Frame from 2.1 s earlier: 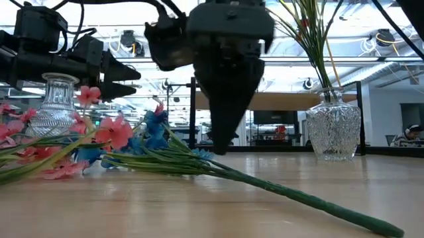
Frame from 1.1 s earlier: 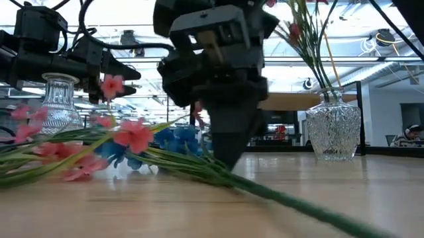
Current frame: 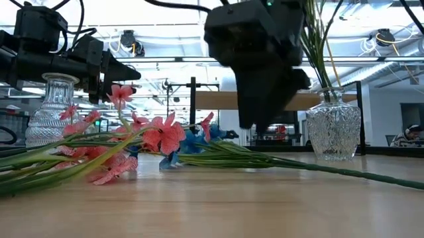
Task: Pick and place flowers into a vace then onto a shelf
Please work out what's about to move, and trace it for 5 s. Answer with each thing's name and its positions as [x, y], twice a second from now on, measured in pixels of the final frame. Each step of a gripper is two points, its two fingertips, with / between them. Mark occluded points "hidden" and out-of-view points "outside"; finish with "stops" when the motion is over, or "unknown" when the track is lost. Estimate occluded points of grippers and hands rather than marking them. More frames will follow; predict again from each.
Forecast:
blue flower bunch: [258, 160] [258, 160] [260, 161] hidden hidden hidden hidden hidden hidden [333, 7] [330, 14]
pink flower bunch: [89, 151] [89, 151] [89, 151] [117, 147] [145, 144] [152, 149] [145, 161] [142, 165] stops
robot's right gripper: [237, 129]/[253, 135] [240, 174]/[267, 179] [252, 182]/[254, 182] [205, 65]/[205, 65] outside outside outside outside outside outside [325, 8]/[325, 8]

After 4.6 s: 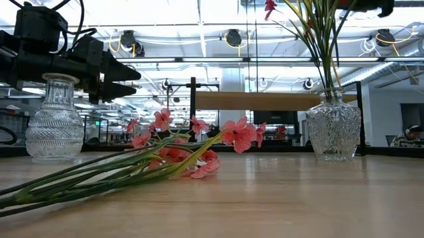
blue flower bunch: [333, 7] [329, 16] [325, 26] [319, 38] [317, 57] [317, 71] [316, 74] stops
red flower bunch: [320, 52] [320, 52] [320, 52] [314, 54] [307, 59] [306, 64] stops
robot's right gripper: outside [325, 11]/[325, 11] [322, 23]/[322, 23] [318, 35]/[318, 35] [318, 58]/[318, 58] [319, 78]/[319, 78] [318, 79]/[320, 81] [312, 63]/[319, 68] [311, 50]/[321, 57] [329, 26]/[335, 37] outside

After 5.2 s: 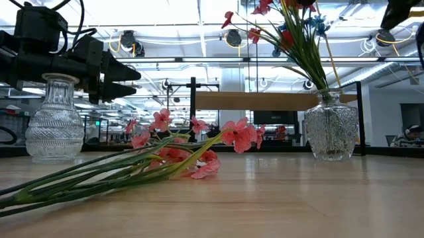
robot's left gripper: [138, 92]/[143, 77] [138, 92]/[143, 77] [138, 92]/[143, 77] [138, 92]/[143, 77] [138, 92]/[143, 77] [139, 85]/[143, 67] [145, 66]/[145, 41] [170, 82]/[187, 64] [170, 89]/[192, 56] [157, 106]/[189, 66] [128, 131]/[176, 95]

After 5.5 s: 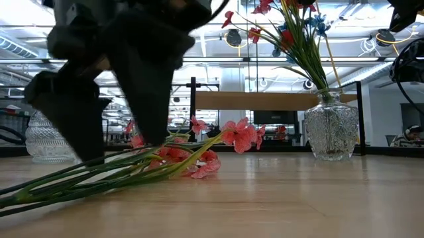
pink flower bunch: [142, 165] [142, 165] [132, 164] [155, 158] [151, 103] [123, 26] [104, 6] [95, 5] [94, 9] [91, 10] [91, 19]
robot's left gripper: [97, 171]/[154, 148] [95, 199]/[145, 193] [110, 202]/[130, 203] [143, 185]/[144, 185] [167, 106]/[167, 106] outside outside outside outside outside outside

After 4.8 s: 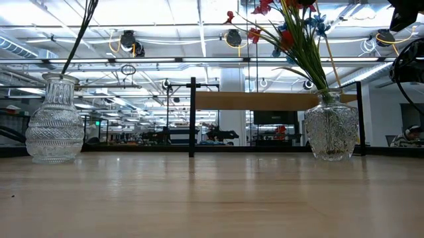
pink flower bunch: [91, 10] [91, 33] [89, 56] [87, 59] [99, 56] [106, 55] [113, 53] stops
round long-necked glass vase: [56, 122] [62, 121] [75, 121] [62, 120] [67, 120] stops
robot's left gripper: outside [102, 17]/[102, 17] [97, 48]/[98, 47] [97, 56]/[98, 55] [95, 61]/[100, 51] [92, 59]/[100, 39] [93, 37]/[101, 15] outside outside outside outside

